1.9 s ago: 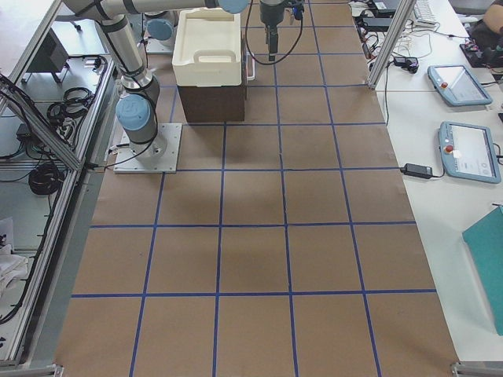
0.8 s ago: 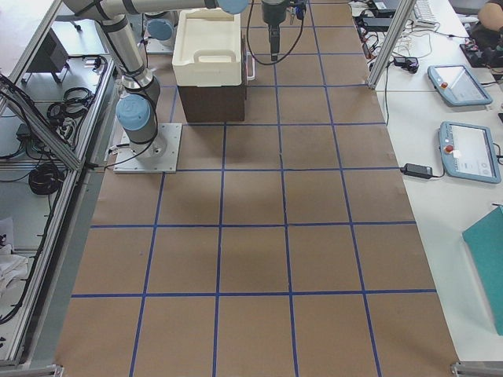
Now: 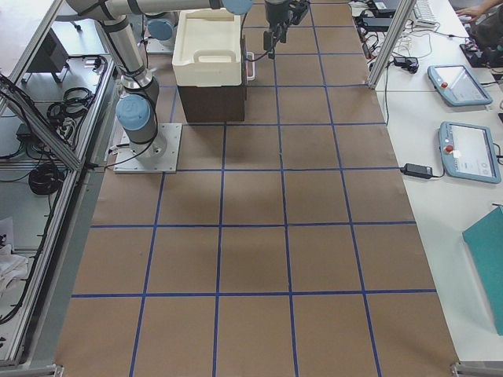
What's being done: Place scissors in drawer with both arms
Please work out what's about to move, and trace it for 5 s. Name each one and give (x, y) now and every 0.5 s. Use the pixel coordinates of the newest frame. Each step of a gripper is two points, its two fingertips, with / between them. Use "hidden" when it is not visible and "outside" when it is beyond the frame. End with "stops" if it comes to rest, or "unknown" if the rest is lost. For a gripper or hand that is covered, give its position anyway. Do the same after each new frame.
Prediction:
robot's left gripper: outside outside outside outside outside (302, 1)/(287, 4) (304, 8)/(289, 10) (301, 9)/(287, 9) (300, 11)/(286, 12) stops
robot's right gripper: (283, 44)/(272, 58) (282, 40)/(268, 51) (285, 44)/(267, 52) (283, 47)/(265, 53) (281, 48)/(263, 52) (279, 54)/(261, 57) (276, 60)/(258, 61) (274, 64)/(257, 64) (272, 65)/(255, 65) stops

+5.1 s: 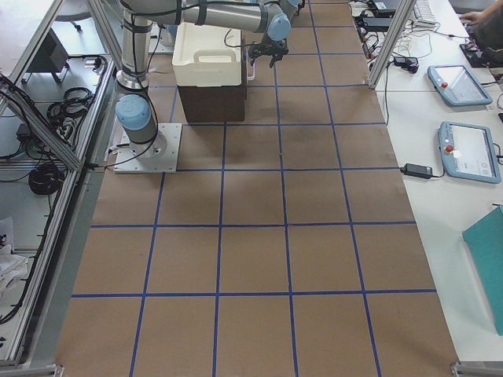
wooden drawer with white handle: (229, 70) (229, 70) (229, 70) (229, 70) (229, 70) (230, 70) (231, 70) (233, 70) (236, 70) (239, 70) (242, 70)
robot's left gripper: (298, 14)/(286, 14) (296, 15)/(288, 15) (296, 15)/(289, 15) (295, 14)/(290, 14) (297, 11)/(292, 11) outside outside outside outside outside outside
robot's right gripper: (269, 68)/(251, 65) (269, 68)/(251, 66) (269, 70)/(251, 67) (268, 71)/(251, 68) (267, 72)/(250, 70) (266, 73)/(249, 70) (268, 72)/(251, 70) (272, 71)/(254, 70) (275, 70)/(258, 70) (278, 70)/(261, 72) (281, 70)/(264, 72)

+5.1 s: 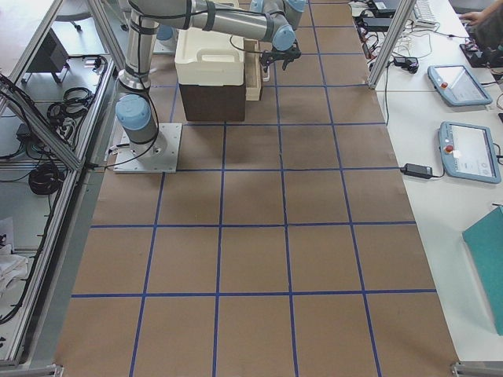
wooden drawer with white handle: (243, 70) (245, 70) (248, 70) (250, 70) (251, 70) (252, 71) (254, 71) (256, 71) (258, 71) stops
robot's right gripper: (282, 70)/(265, 72) (285, 70)/(268, 72) (288, 68)/(271, 71) (289, 68)/(273, 71) (291, 67)/(274, 70) (292, 68)/(275, 71) (294, 67)/(277, 71) (295, 67)/(279, 72) stops

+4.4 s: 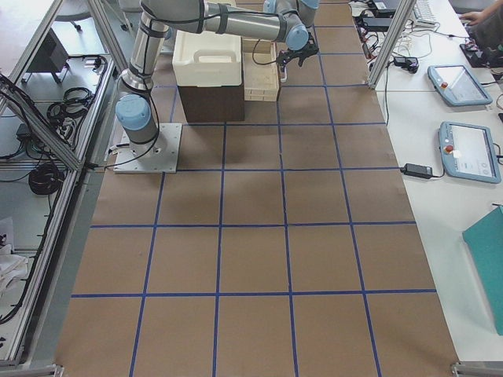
robot's left gripper: outside outside outside outside outside outside outside (274, 9)/(266, 10) (275, 33)/(268, 32) (272, 52)/(265, 51) (268, 56)/(260, 55)
robot's right gripper: (299, 66)/(283, 71) (299, 67)/(283, 72) (300, 66)/(284, 71) (300, 65)/(284, 70) (299, 58)/(283, 64) (304, 51)/(291, 62) (302, 51)/(298, 64) (300, 53)/(304, 68) (301, 61)/(304, 78) (295, 60)/(294, 78) (290, 59)/(289, 77)

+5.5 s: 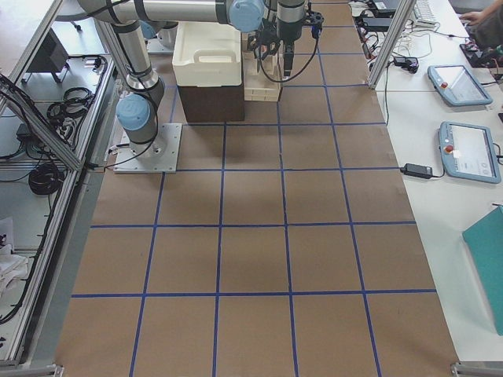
orange-handled scissors: (259, 58) (258, 62) (257, 65) stops
robot's left gripper: (263, 60)/(256, 59) (261, 63)/(254, 62) (261, 64)/(253, 62) (267, 61)/(248, 58) (273, 45)/(253, 44) (285, 1)/(267, 9) outside outside outside stops

